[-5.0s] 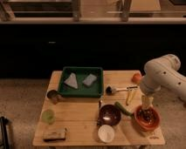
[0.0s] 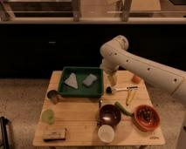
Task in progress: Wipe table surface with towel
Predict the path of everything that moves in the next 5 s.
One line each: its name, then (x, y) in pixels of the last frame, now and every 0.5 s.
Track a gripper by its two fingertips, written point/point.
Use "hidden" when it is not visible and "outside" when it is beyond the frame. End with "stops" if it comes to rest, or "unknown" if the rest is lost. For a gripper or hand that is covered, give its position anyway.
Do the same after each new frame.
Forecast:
robot's right gripper: (111, 85)/(101, 69) (105, 82)/(95, 67) (103, 81)/(92, 66) (100, 80)/(89, 65) (98, 79)/(87, 65) (95, 79)/(84, 66) (93, 79)/(81, 66) (92, 80)/(80, 67) (90, 80)/(78, 68) (89, 81)/(76, 69) (87, 81)/(74, 70)

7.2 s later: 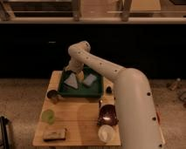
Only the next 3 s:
robot's right gripper: (79, 82)/(66, 72) (76, 83)/(64, 73) (75, 84)/(63, 74) (75, 86)/(62, 77) (75, 88)/(63, 79) (75, 89)/(64, 79) (75, 89)/(65, 80)

